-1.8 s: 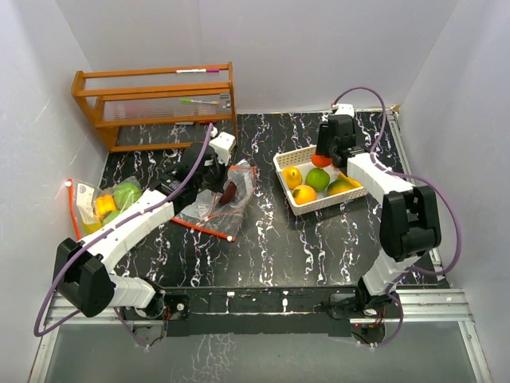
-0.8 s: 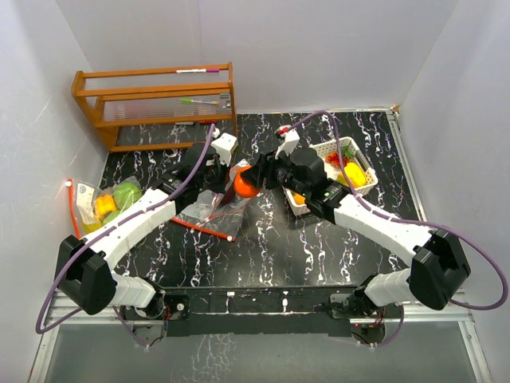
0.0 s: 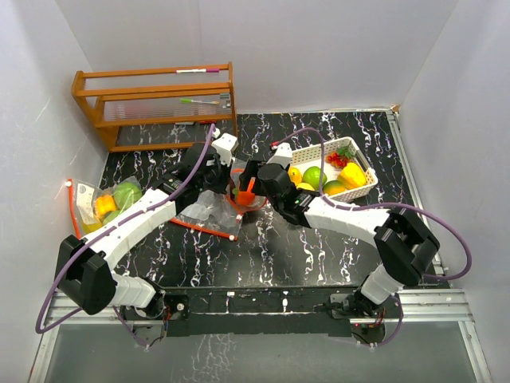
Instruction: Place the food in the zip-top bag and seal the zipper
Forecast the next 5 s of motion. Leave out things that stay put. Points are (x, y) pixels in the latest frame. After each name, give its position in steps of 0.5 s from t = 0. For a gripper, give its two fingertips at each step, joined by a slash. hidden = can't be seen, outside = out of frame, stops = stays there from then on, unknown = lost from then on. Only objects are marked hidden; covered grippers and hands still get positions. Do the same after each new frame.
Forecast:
spare clear zip-top bag with red zipper: (210, 207) (209, 207) (209, 207) (209, 207) (209, 207) (209, 207) (209, 207) (209, 207) (205, 204) (202, 203) (201, 202)
red-orange round fruit: (244, 195) (232, 193) stops
yellow-orange round fruit: (304, 195) (304, 195) (304, 195) (304, 195) (303, 195) (302, 192) (298, 175) (251, 188) (235, 201) (231, 204) (237, 200)
robot's right gripper: (241, 176)/(263, 178) (250, 172)/(275, 175) (297, 175)/(325, 180) (292, 188)/(319, 189) (293, 193)/(319, 194) (296, 190)/(317, 191) (287, 174)/(308, 172) (244, 192)/(259, 187) (230, 202)/(246, 199) (219, 203)/(241, 198) (234, 191)/(258, 187)

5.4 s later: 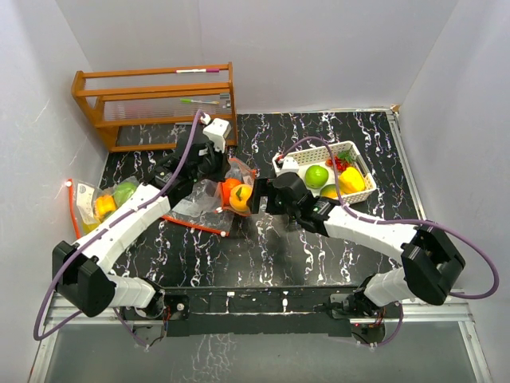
clear zip-top bag with red zipper: (226, 191) (226, 187) (227, 184) (231, 181) (237, 178) (228, 179) (220, 184) stops
red-orange round fruit: (231, 190) (233, 185) (234, 182) (237, 179) (240, 176) (230, 176) (226, 180) stops
yellow-orange round fruit: (241, 197) (240, 192) (238, 188) (236, 186) (236, 186) (226, 187) (219, 191) stops
green apple: (316, 176) (316, 176) (316, 176) hidden hidden hidden (316, 176) (316, 176) (316, 177) (315, 177) (315, 162)
robot's left gripper: (229, 166)/(231, 166) (232, 163)/(233, 164) (232, 161)/(233, 161) (216, 157)/(218, 158) (207, 149)/(208, 149) (207, 148)/(208, 148) (214, 157)/(215, 158) stops
robot's right gripper: (248, 201)/(274, 200) (251, 194)/(262, 194) (252, 184)/(253, 184) (257, 148)/(259, 148) (269, 160)/(270, 160) (263, 164)/(279, 162) (292, 150)/(320, 152) (303, 169)/(330, 170) (304, 173)/(330, 173) (303, 178)/(328, 177) (307, 171)/(329, 170)

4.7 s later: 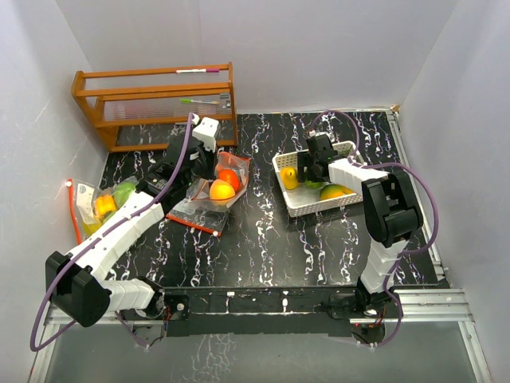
clear zip-top bag with red zipper: (221, 184) (221, 184) (221, 184) (223, 184) (224, 184) (226, 183) (233, 177) (245, 168) (250, 179) (250, 191) (249, 192)
red-orange round fruit: (227, 180) (228, 180) (229, 181) (228, 179) (227, 176) (226, 175) (235, 175) (251, 176) (255, 179) (254, 182) (251, 182)
yellow-orange round fruit: (222, 191) (222, 191) (224, 193) (225, 193) (226, 192) (227, 191) (238, 186) (254, 180) (259, 186) (257, 192) (253, 192)
green apple: (315, 176) (315, 153) (262, 160) (239, 172) (236, 184) (235, 193) (238, 189) (242, 183) (247, 195) (251, 204) (251, 203)
robot's left gripper: (215, 159)/(217, 159) (216, 159)/(217, 159) (220, 161)/(222, 161) (221, 160)/(222, 160) (220, 159)/(221, 159) (220, 159)/(221, 159) (220, 159)/(221, 160) (228, 145)/(229, 146) (242, 159)/(243, 160) (248, 183)/(250, 184) (222, 160)/(242, 179)
robot's right gripper: (305, 178)/(326, 177) (302, 153)/(325, 153) (237, 165)/(253, 158) (222, 174)/(241, 170) (224, 172)/(248, 167) (241, 173)/(264, 170) (253, 189)/(254, 189) (248, 150)/(250, 150) (264, 174)/(266, 174) (273, 190)/(274, 190) (270, 184)/(272, 184)

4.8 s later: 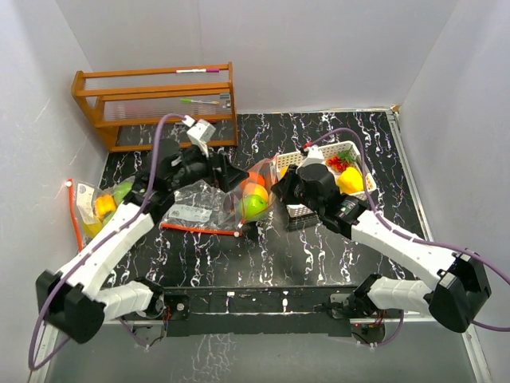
clear zip-top bag with red zipper: (250, 195) (247, 184) (244, 172) (242, 168) (242, 168) (241, 173) (240, 182) (241, 192) (241, 202) (237, 213) (240, 218)
red-orange round fruit: (253, 184) (248, 178) (244, 172) (242, 169) (242, 168) (244, 176) (246, 189) (253, 201) (256, 213) (247, 230) (252, 229)
yellow-orange round fruit: (255, 195) (250, 187) (245, 179) (242, 175) (242, 175) (243, 181) (243, 192) (247, 202) (250, 211) (244, 223) (248, 223)
green apple: (253, 207) (248, 197) (244, 187) (241, 183) (240, 183) (238, 185) (234, 190) (232, 197) (233, 206) (230, 215) (232, 221)
dark red fruit: hidden hidden hidden hidden hidden hidden hidden (228, 218) (227, 224) (218, 235) (223, 237)
robot's left gripper: (230, 161)/(249, 174) (220, 190)/(237, 208) (227, 200)/(247, 214) (229, 205)/(255, 222) (227, 198)/(251, 209) (236, 195)/(245, 199) (236, 192)/(238, 192) (214, 182)/(215, 183) (230, 193)/(231, 193) (232, 190)/(233, 192) (237, 205)/(238, 207)
robot's right gripper: (272, 187)/(274, 187) (262, 159)/(263, 159) (256, 152)/(257, 152) (253, 145)/(254, 145) (253, 145)/(254, 146) (253, 145)/(254, 146) (255, 148)/(256, 148) (267, 164)/(269, 165) (277, 181)/(290, 173) (275, 185)/(284, 163) (256, 200)/(256, 179)

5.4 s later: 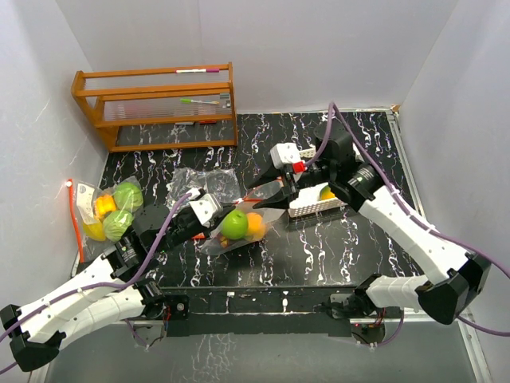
clear zip-top bag with red zipper: (241, 221) (243, 221) (243, 221) (243, 221) (242, 221) (233, 222) (224, 220) (223, 213) (220, 207) (216, 202) (216, 179)
red-orange round fruit: (255, 229) (256, 228) (256, 228) (256, 228) (255, 228) (247, 232) (237, 236) (231, 234) (227, 229) (220, 224) (223, 201)
yellow-orange round fruit: (251, 223) (252, 223) (252, 223) (252, 223) (252, 223) (243, 226) (233, 229) (227, 226) (223, 220) (217, 214) (219, 188)
green apple: (233, 225) (232, 227) (231, 227) (231, 227) (230, 226) (222, 228) (211, 226) (204, 217) (199, 211) (193, 208) (199, 188)
dark red fruit: (226, 238) (226, 238) (226, 238) (226, 238) (226, 237) (217, 241) (207, 241) (203, 233) (198, 227) (193, 225) (200, 207)
robot's left gripper: (236, 204)/(236, 205) (234, 203)/(235, 204) (234, 203)/(235, 204) (233, 202)/(234, 204) (232, 202)/(233, 203) (224, 199)/(225, 201) (212, 191)/(213, 192) (205, 184)/(206, 185) (196, 175)/(197, 176) (192, 173)/(194, 174) (202, 151)/(203, 151)
robot's right gripper: (251, 205)/(247, 187) (241, 202)/(236, 186) (237, 202)/(232, 188) (236, 204)/(231, 192) (234, 200)/(232, 196) (235, 199)/(234, 196) (251, 197)/(250, 193) (269, 199)/(269, 195) (275, 200)/(276, 197) (277, 198)/(279, 192) (268, 190)/(283, 170)

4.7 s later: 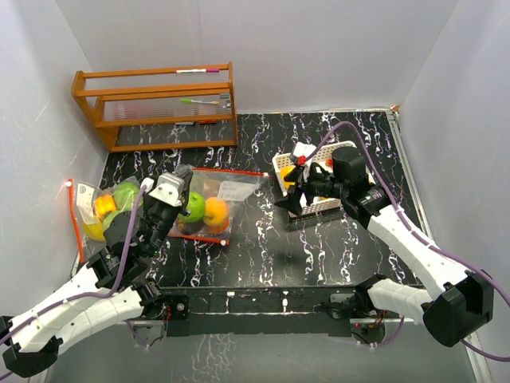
clear zip-top bag with red zipper: (214, 199) (217, 166) (183, 152) (183, 175) (192, 190) (192, 190) (194, 193) (201, 202) (207, 211) (212, 217) (211, 216)
spare clear zip-top bag with red zipper: (195, 203) (195, 203) (195, 203) (195, 203) (195, 203) (195, 203) (198, 207) (205, 216) (213, 225) (218, 231) (218, 231)
red-orange round fruit: (217, 222) (227, 187) hidden (163, 188) (163, 188) (163, 188) (166, 189) (173, 195) (180, 200) (186, 206) (186, 206)
yellow-orange round fruit: (214, 211) (223, 174) (180, 151) (174, 167) (180, 178) (181, 178) (184, 180) (191, 186) (199, 193) (206, 200) (206, 201)
green apple: (191, 207) (204, 176) (171, 160) (174, 184) (184, 199) (185, 199) (188, 202) (196, 209) (204, 216) (210, 223) (210, 224)
dark red fruit: (190, 224) (207, 195) hidden (167, 212) (167, 212) (167, 212) (170, 215) (177, 221) (184, 228) (190, 234) (190, 234)
robot's left gripper: (192, 170)/(194, 170) (200, 134)/(202, 134) (163, 119)/(165, 119) (139, 157)/(169, 149) (125, 140)/(159, 132) (131, 149)/(165, 145) (127, 149)/(162, 145) stops
robot's right gripper: (274, 202)/(283, 179) (265, 191)/(280, 175) (263, 196)/(276, 181) (244, 217)/(259, 202) (218, 247)/(232, 227) (208, 248)/(222, 229) (209, 244)/(220, 225) (219, 231)/(219, 229) (223, 234)/(224, 232) (221, 218)/(222, 217) (241, 246)/(258, 225)

